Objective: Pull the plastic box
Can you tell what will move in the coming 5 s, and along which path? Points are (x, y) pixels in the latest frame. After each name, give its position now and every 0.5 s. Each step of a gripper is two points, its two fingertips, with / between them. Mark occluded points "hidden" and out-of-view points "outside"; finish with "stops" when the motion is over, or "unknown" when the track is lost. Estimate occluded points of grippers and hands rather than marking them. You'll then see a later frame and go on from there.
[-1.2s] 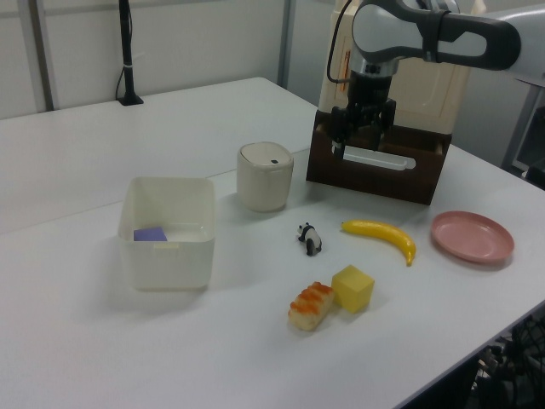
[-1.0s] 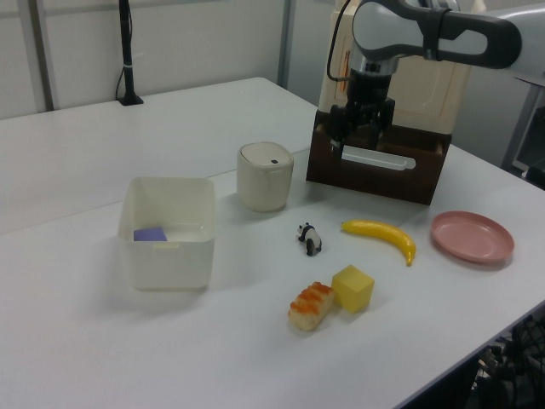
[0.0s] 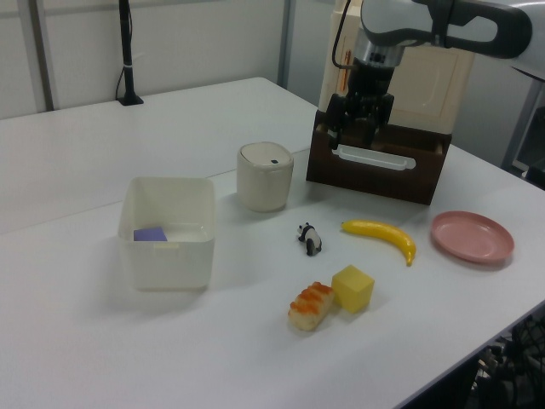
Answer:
white plastic box: (169, 233) (169, 233) (169, 233) (169, 233) (169, 233) (169, 233) (169, 233) (171, 233) (185, 235) (209, 239) (228, 241)
purple block: (151, 239) (151, 239) (151, 239) (151, 239) (151, 239) (151, 239) (151, 239) (153, 240) (163, 242) (188, 247) (207, 249)
gripper: (365, 144)/(334, 148) (365, 146)/(334, 150) (349, 139)/(320, 144) (273, 142)/(249, 154) (228, 156)/(219, 179) (192, 184)/(186, 211) (190, 204)/(188, 232) (202, 217)/(200, 245) (225, 224)/(224, 251) (247, 228)/(248, 253) (268, 232)/(269, 256)

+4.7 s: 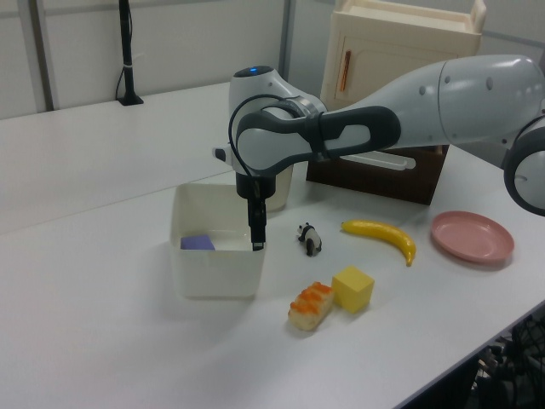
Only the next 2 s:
white plastic box: (218, 240) (232, 242) stops
purple block: (198, 248) (211, 250) stops
gripper: (257, 229)/(257, 253) (272, 229)/(273, 253) (281, 171)/(274, 196) (352, 158)/(330, 176) (382, 137)/(349, 149)

